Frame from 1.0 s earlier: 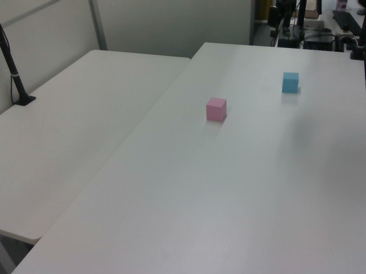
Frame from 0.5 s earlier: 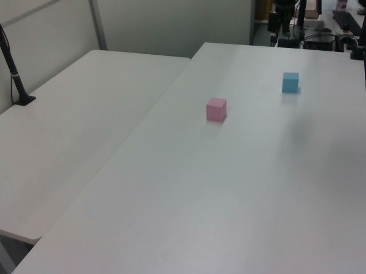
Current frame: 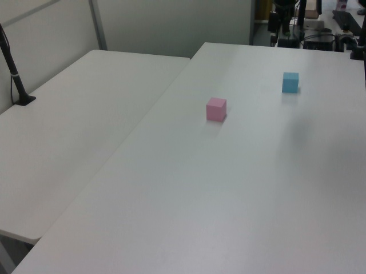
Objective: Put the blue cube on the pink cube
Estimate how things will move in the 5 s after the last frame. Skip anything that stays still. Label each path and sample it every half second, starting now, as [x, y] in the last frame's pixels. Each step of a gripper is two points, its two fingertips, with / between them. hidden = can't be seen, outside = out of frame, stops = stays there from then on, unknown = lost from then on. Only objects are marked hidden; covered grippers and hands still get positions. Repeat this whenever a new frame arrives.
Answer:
blue cube: [290, 83] [290, 83] [290, 83] [290, 83] [290, 83] [290, 82] [281, 77] [254, 52] [226, 79] [219, 94] [219, 95]
gripper: [285, 32]/[274, 42] [283, 39]/[273, 49] [278, 45]/[268, 56] [279, 53]/[273, 65] [291, 63]/[286, 76] [295, 74]/[292, 87] [284, 72]/[282, 80] [258, 48]/[254, 53] [228, 75]/[225, 82] [222, 89]/[219, 97] [221, 90]/[218, 98]

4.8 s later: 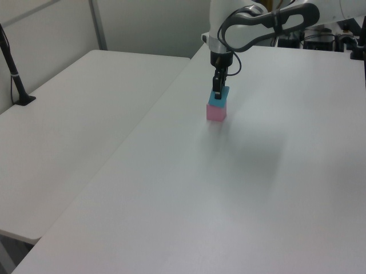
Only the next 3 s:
gripper: [221, 91]/[218, 99] [223, 88]/[219, 95] [223, 88]/[220, 95] [224, 87]/[220, 95] [225, 87]/[220, 94] [226, 85]/[218, 95] [228, 79]/[218, 92]

